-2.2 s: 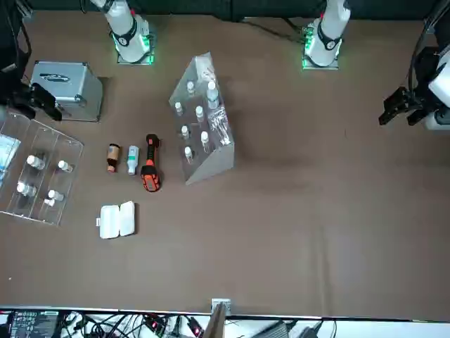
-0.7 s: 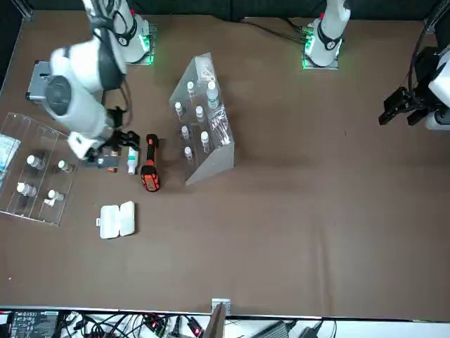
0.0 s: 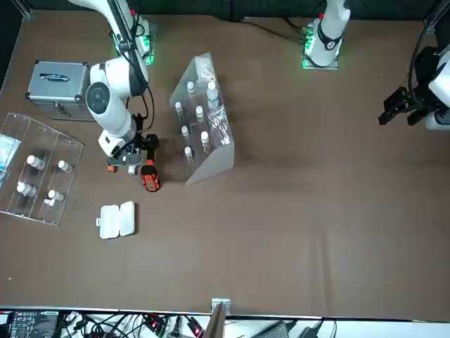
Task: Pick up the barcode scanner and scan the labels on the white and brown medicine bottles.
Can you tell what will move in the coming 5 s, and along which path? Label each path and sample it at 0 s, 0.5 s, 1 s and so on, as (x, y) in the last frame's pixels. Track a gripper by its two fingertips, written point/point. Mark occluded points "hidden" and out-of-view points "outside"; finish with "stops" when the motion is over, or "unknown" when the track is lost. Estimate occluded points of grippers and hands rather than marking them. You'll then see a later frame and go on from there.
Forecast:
orange and black barcode scanner: (150, 164) (150, 164) (150, 164) (150, 164) (150, 164) (148, 162) (139, 151) (130, 136) (127, 129) (126, 127) (121, 128)
left gripper: (157, 146)/(137, 149) (158, 147)/(139, 150) (159, 150)/(141, 153) (161, 154)/(143, 156) (161, 157)/(146, 157) (156, 154)/(144, 154) (148, 144)/(136, 144) (138, 131)/(125, 131) (135, 125)/(122, 125) (134, 124)/(121, 124) (129, 125)/(116, 125)

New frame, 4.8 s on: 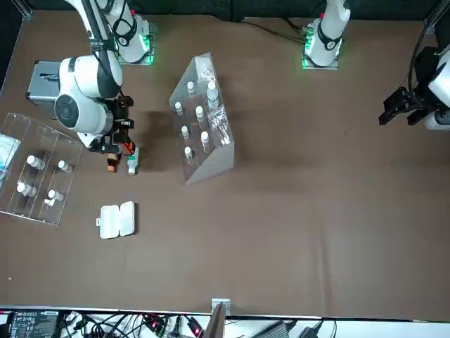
orange and black barcode scanner: (125, 127) (113, 130) (105, 132) (112, 138) (122, 146) (133, 155) (144, 164) (149, 167) stops
left gripper: (133, 124)/(120, 124) (120, 127)/(108, 127) (112, 129)/(100, 129) (119, 134)/(107, 134) (129, 141)/(117, 141) (140, 149)/(128, 149) (152, 158)/(140, 158) (157, 161)/(145, 161) (161, 162)/(144, 162) (161, 164)/(141, 164) (145, 164)/(123, 164)

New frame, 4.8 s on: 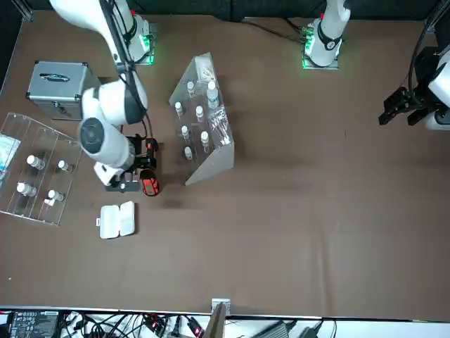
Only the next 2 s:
left gripper: (155, 164)/(134, 163) (125, 165)/(101, 166) (98, 142)/(72, 145) (67, 125)/(38, 125) (60, 108)/(31, 108)

